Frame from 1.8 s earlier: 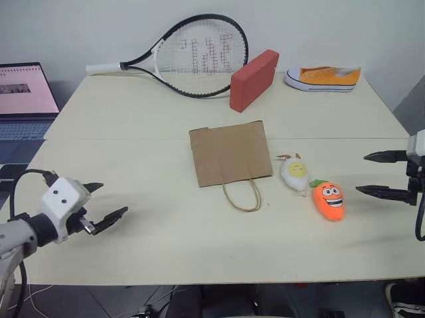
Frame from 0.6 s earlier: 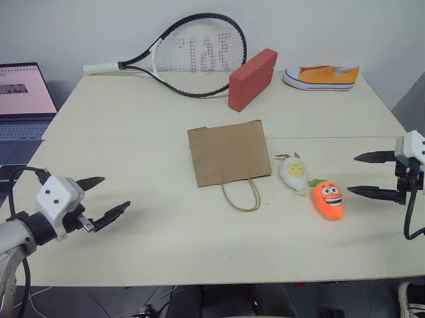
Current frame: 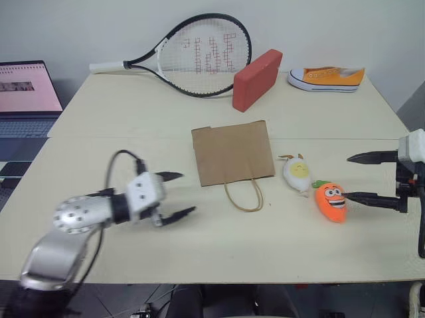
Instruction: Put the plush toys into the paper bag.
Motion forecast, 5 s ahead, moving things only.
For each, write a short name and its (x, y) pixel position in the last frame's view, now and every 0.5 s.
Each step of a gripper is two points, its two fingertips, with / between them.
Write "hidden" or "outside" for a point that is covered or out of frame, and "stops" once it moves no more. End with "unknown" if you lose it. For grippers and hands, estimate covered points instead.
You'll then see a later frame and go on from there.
brown paper bag: (233, 154) (236, 153) (237, 153) (237, 153) (237, 151) (239, 150) (241, 150) (233, 147) (226, 148) (227, 149) (230, 150)
left gripper: (184, 175)/(196, 207) (229, 178)/(236, 210) (244, 178)/(250, 209) (250, 188)/(252, 200) (249, 176)/(249, 179) (250, 157)/(250, 160) (252, 145)/(252, 148) (248, 100)/(248, 103) (247, 87)/(247, 90) (252, 107)/(252, 110) (256, 125)/(256, 128)
right gripper: (347, 160)/(341, 194) (318, 181)/(312, 217) (312, 186)/(306, 224) (307, 188)/(299, 224) (284, 191)/(280, 206) (254, 176)/(253, 179) (243, 167)/(241, 170) (242, 166)/(239, 169) (241, 166)/(239, 168) (244, 167)/(242, 170) (279, 167)/(269, 180)

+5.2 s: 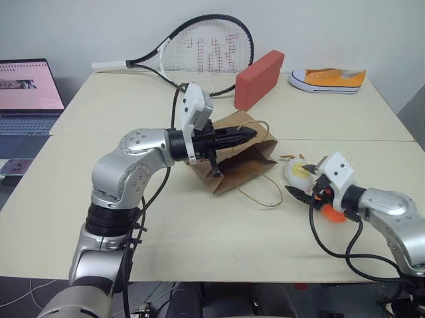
white and yellow egg plush: (297, 174) (300, 172) (294, 171) (260, 171) hidden hidden hidden hidden hidden (240, 160) hidden
orange carrot plush: (331, 201) (331, 201) (331, 201) (333, 201) (333, 201) (333, 201) (333, 201) (335, 201) (325, 199) (295, 192) (239, 178)
left gripper: (257, 132)/(257, 134) (253, 129)/(253, 132) (251, 129)/(251, 132) (258, 144)/(258, 146) (261, 152)/(261, 156) (260, 150)/(260, 154) (257, 146)/(257, 149) (258, 149)/(258, 152) (257, 148)/(257, 150) (252, 141)/(252, 144) (254, 142)/(254, 145)
right gripper: (301, 166)/(285, 186) (306, 172)/(297, 180) (306, 170)/(301, 177) (271, 170)/(267, 176) (248, 163)/(245, 168) (244, 155)/(233, 172) (281, 164)/(264, 184) (334, 177)/(313, 196) (334, 189)/(318, 201) (299, 185)/(292, 192) (240, 168)/(235, 174)

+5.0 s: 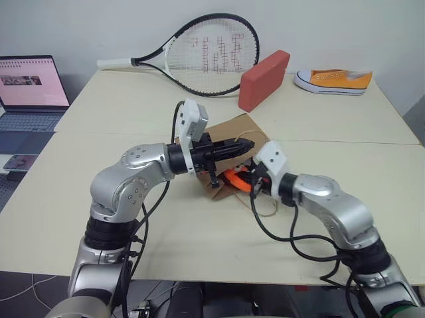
brown paper bag: (228, 155) (230, 154) (229, 153) (229, 154) (230, 154) (230, 154) (229, 153) (236, 149) (250, 156) (251, 154) (252, 152)
white and yellow egg plush: hidden hidden hidden hidden (239, 160) (238, 160) (236, 158) (247, 154) (260, 156) hidden hidden
orange carrot plush: (239, 178) (227, 170) (226, 171) (223, 169) (222, 168) (221, 167) (219, 166) (220, 158) hidden hidden hidden
left gripper: (254, 142)/(254, 145) (259, 138)/(259, 141) (259, 138)/(259, 140) (256, 136)/(256, 139) (253, 134)/(253, 136) (252, 129)/(252, 132) (248, 125)/(248, 127) (237, 105)/(237, 108) (250, 100)/(252, 106) (235, 93)/(247, 113) (199, 90)/(215, 118)
right gripper: (240, 168)/(235, 174) (228, 164)/(224, 170) (239, 164)/(230, 180) (251, 166)/(240, 192) (267, 176)/(257, 204) (267, 185)/(261, 198) (265, 191)/(263, 194) (281, 167)/(279, 170) (297, 144)/(293, 148) (306, 125)/(295, 138) (335, 114)/(319, 143)

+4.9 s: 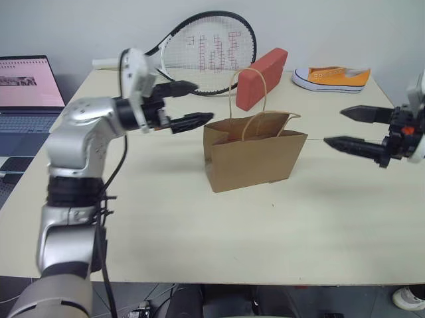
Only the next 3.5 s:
brown paper bag: (252, 152) (253, 151) (253, 151) (255, 153) (257, 156) (259, 160) (262, 165) (263, 170)
left gripper: (198, 86)/(214, 115) (202, 104)/(219, 130) (206, 123)/(224, 146) (211, 134)/(228, 153) (219, 142)/(230, 153) (226, 150)/(231, 154) (230, 154)/(234, 159) (230, 157)/(234, 166)
right gripper: (339, 112)/(323, 139) (317, 124)/(303, 157) (294, 136)/(283, 175) (290, 140)/(280, 181) (303, 138)/(292, 179) (317, 137)/(304, 177) (341, 144)/(326, 181) (353, 148)/(336, 184)

